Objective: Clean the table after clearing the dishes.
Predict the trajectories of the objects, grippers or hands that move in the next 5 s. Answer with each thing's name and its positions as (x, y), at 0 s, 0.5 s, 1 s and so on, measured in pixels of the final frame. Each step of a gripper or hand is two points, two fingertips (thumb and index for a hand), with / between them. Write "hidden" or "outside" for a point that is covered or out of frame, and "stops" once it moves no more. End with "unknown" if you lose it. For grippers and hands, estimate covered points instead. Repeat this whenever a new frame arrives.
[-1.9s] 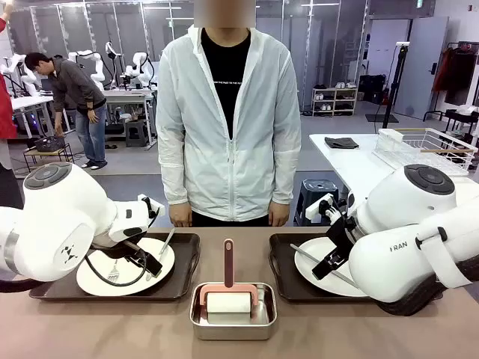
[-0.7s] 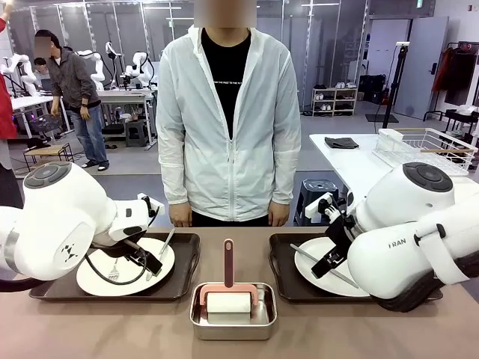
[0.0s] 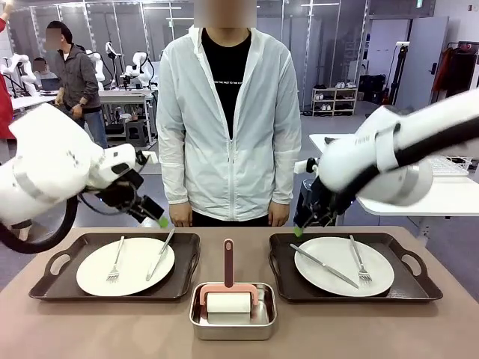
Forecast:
dark brown tray: (121, 267) (121, 267) (121, 267) (121, 267) (121, 267) (121, 267) (121, 267) (121, 267) (121, 267) (121, 267) (160, 241)
white plate: (126, 266) (126, 266) (126, 266) (126, 266) (126, 266) (126, 266) (126, 266) (126, 266) (126, 266) (126, 266) (164, 239)
silver fork: (116, 261) (116, 261) (116, 261) (116, 261) (116, 261) (116, 261) (116, 261) (116, 261) (116, 261) (116, 261) (153, 235)
silver knife: (160, 255) (160, 255) (160, 255) (160, 255) (160, 255) (160, 255) (160, 255) (160, 255) (160, 255) (160, 255) (182, 233)
hand on the left: (190, 224)/(186, 229) (190, 224)/(186, 229) (190, 224)/(186, 229) (190, 224)/(186, 229) (190, 224)/(186, 229) (190, 224)/(186, 229) (189, 224)/(185, 229) (186, 225)/(181, 231) (131, 229)/(123, 235) (85, 237)/(73, 241) (117, 220)/(107, 222)
hand on the right: (270, 222)/(275, 227) (270, 222)/(275, 227) (270, 222)/(275, 227) (270, 222)/(275, 227) (270, 222)/(275, 227) (270, 222)/(275, 227) (269, 221)/(273, 227) (265, 220)/(268, 226) (231, 222)/(237, 231) (197, 235)/(205, 242) (219, 217)/(227, 221)
robot's left gripper: (165, 224)/(145, 218) (148, 191)/(139, 202) (97, 180)/(98, 200) outside/(2, 212) outside outside stops
robot's right gripper: (322, 225)/(298, 232) (334, 214)/(316, 203) (375, 202)/(366, 177) (445, 202)/(441, 172) outside outside stops

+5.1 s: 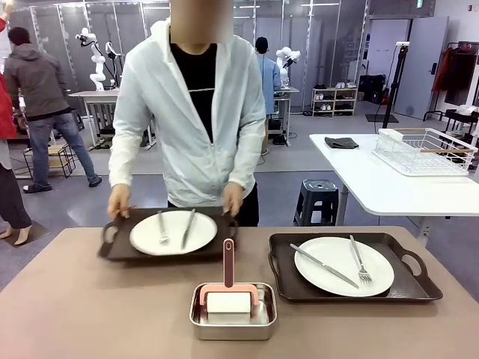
dark brown tray: (170, 235) (304, 179) (323, 173) (342, 167) (362, 161) stops
white plate: (174, 233) (306, 177) (324, 171) (342, 165) (359, 159) stops
silver fork: (162, 228) (299, 177) (319, 171) (339, 166) (358, 160) (358, 160) (358, 160) (360, 148) (362, 133) (364, 117) (371, 120)
silver knife: (188, 228) (311, 173) (327, 168) (342, 163) (358, 158) stops
dark grey cloth: (341, 142) (341, 142) (341, 142) (341, 142) (341, 142) (341, 142) (341, 142) (347, 137) (354, 130) (362, 124) (356, 127)
hand on the left: (125, 215)/(115, 218) (254, 184)/(246, 188) (288, 179)/(281, 183) (322, 174)/(317, 178) (356, 168)/(352, 174) (359, 159)/(355, 165) (358, 158)/(354, 163) (357, 147)/(354, 153) (356, 134)/(354, 141) (355, 120)/(354, 128) (360, 125)/(358, 133)
hand on the right: (225, 212)/(233, 215) (301, 159)/(308, 160) outside outside outside (338, 133)/(342, 133) outside outside outside (355, 114)/(362, 120) outside
robot's left gripper: outside outside outside outside (64, 191)/(67, 199) (138, 255)/(139, 240) (144, 256)/(145, 241) (158, 264)/(160, 247) (196, 272)/(198, 253) (212, 272)/(213, 254) (221, 273)/(223, 258)

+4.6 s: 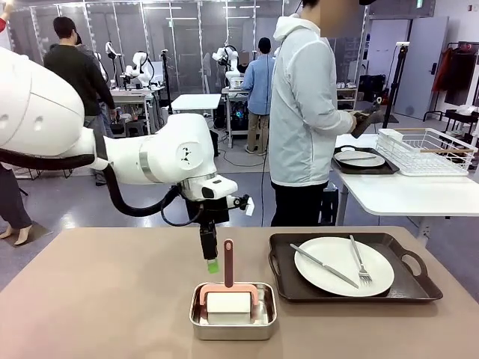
pink lint roller: (229, 286) (229, 286) (229, 286) (229, 286) (229, 286) (229, 284) (223, 271) (189, 256) (155, 242) (149, 243) (149, 249)
silver fork: (364, 114) (373, 121) (382, 128) (391, 135) stops
silver knife: (358, 158) (358, 158) (358, 158) (358, 158) (359, 152) (357, 134) (363, 134) (376, 130) (389, 126) (392, 130) (392, 135)
dark grey cloth: (363, 123) (354, 128) (346, 134) (337, 139) (340, 139) (355, 138) (357, 137) (346, 136) (335, 136) (331, 141) (331, 146)
hand on the left: (355, 117)/(354, 126) (361, 127)/(360, 135) (368, 136)/(365, 144) (375, 146)/(370, 153) (356, 151)/(352, 156) (352, 131)/(350, 138) (355, 130)/(353, 136) (373, 124)/(371, 130) (390, 118)/(389, 124) (379, 139)/(379, 145) (364, 158)/(366, 166)
hand on the right: (355, 114)/(362, 120) outside outside outside outside (346, 137)/(354, 140) (350, 135)/(358, 140) outside outside outside outside
robot's left gripper: (214, 272)/(214, 255) (222, 272)/(224, 258) (228, 270)/(230, 257) (228, 274)/(230, 263) (231, 271)/(231, 267) (232, 270)/(232, 267) (232, 251)/(231, 248) (199, 197)/(194, 197) (141, 217)/(135, 219) (138, 232)/(132, 234) (140, 234)/(134, 237)

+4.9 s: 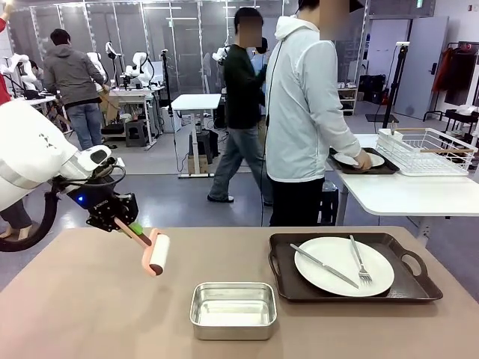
pink lint roller: (149, 248) (148, 254) (147, 260) (140, 264) (124, 266) (105, 266) (83, 261) (61, 256) (54, 241) (54, 222) (55, 215)
white plate: (358, 159) (363, 149) (367, 140) (369, 136) (367, 139) (376, 137) (398, 126) (421, 115) (438, 113) (440, 129) (443, 137)
dark grey cloth: (329, 147) (338, 144) (347, 141) (353, 140) (355, 142) (355, 143) (352, 141) (349, 139) (347, 137) hidden hidden
hand on the left: (364, 161)/(366, 168) (365, 148)/(366, 157) (367, 136)/(365, 146) (367, 130)/(365, 140) (366, 133)/(364, 142) (372, 132)/(371, 141) (393, 124)/(390, 133) (413, 117)/(409, 126) (433, 112)/(430, 121) (442, 117)/(441, 126) (434, 129)/(433, 138)
robot's left gripper: (139, 232)/(133, 235) (135, 239)/(130, 243) (134, 245)/(130, 249) (130, 256)/(126, 260) (113, 256)/(109, 261) (86, 255)/(83, 260) (61, 249)/(56, 253) (39, 240)/(33, 243) (43, 214)/(37, 216) (43, 191)/(37, 193) (42, 196)/(35, 198)

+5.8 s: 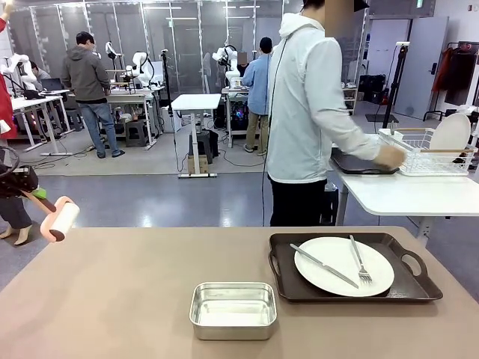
pink lint roller: (55, 215) (107, 226) (158, 237) (210, 248) (218, 260) (226, 272) (230, 282) (229, 286) stops
hand on the left: (403, 156)/(399, 166) (377, 165)/(371, 175) (351, 175)/(344, 183) (326, 185)/(317, 191) (303, 187)/(296, 194) (280, 189)/(275, 197) (234, 195)/(230, 202) (187, 206)/(182, 211) (197, 212)/(193, 217) (206, 217)/(202, 222) (196, 222)/(192, 226)
hand on the right: outside outside outside outside outside outside (285, 189)/(288, 195) (269, 201)/(271, 207) (282, 212)/(285, 217) (289, 222)/(293, 228) (277, 222)/(281, 228)
robot's left gripper: (43, 195)/(36, 198) (77, 183)/(71, 181) (158, 215)/(156, 209) (217, 233)/(219, 227) (235, 238)/(236, 232) (235, 254)/(236, 249) (235, 268)/(235, 263) (235, 270)/(234, 266) (235, 268)/(233, 249) (235, 252)/(233, 234) (234, 246)/(231, 227)

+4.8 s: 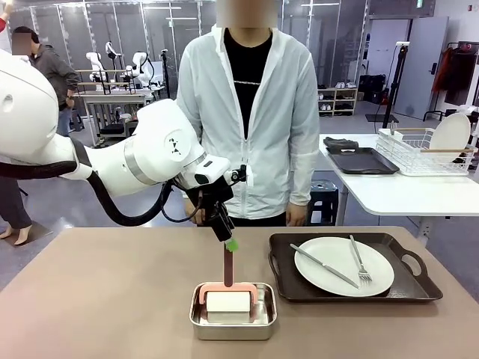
dark brown tray: (350, 268) (350, 268) (350, 268) (350, 268) (350, 268) (350, 268) (350, 268) (350, 268) (350, 268) (349, 263) (348, 256)
white plate: (344, 266) (344, 266) (344, 266) (344, 266) (344, 266) (344, 266) (344, 266) (344, 266) (344, 266) (344, 262) (343, 254)
silver fork: (360, 261) (360, 261) (360, 261) (360, 261) (360, 261) (360, 261) (360, 261) (360, 261) (360, 261) (358, 256) (355, 246)
silver knife: (325, 266) (325, 266) (325, 266) (325, 266) (325, 266) (325, 266) (325, 266) (325, 266) (325, 266) (325, 262) (326, 255)
hand on the left: (204, 220)/(199, 224) (185, 224)/(180, 230) (186, 224)/(181, 230) (186, 224)/(182, 230) (187, 224)/(182, 230) (186, 224)/(182, 230) (187, 224)/(183, 230) (192, 224)/(187, 230) (221, 219)/(218, 226) (247, 220)/(244, 228) (259, 228)/(256, 237)
hand on the right: (287, 221)/(291, 227) (261, 223)/(266, 228) (263, 223)/(267, 228) (264, 224)/(269, 229) (266, 224)/(270, 229) (266, 224)/(271, 229) (267, 224)/(271, 229) (274, 224)/(278, 229) (333, 215)/(339, 222) (367, 210)/(375, 216) (363, 212)/(372, 215)
robot's left gripper: (235, 248)/(232, 229) (235, 248)/(232, 229) (235, 248)/(232, 229) (235, 247)/(232, 228) (219, 200)/(207, 196) (98, 154)/(97, 176) (9, 177)/(9, 203) outside outside stops

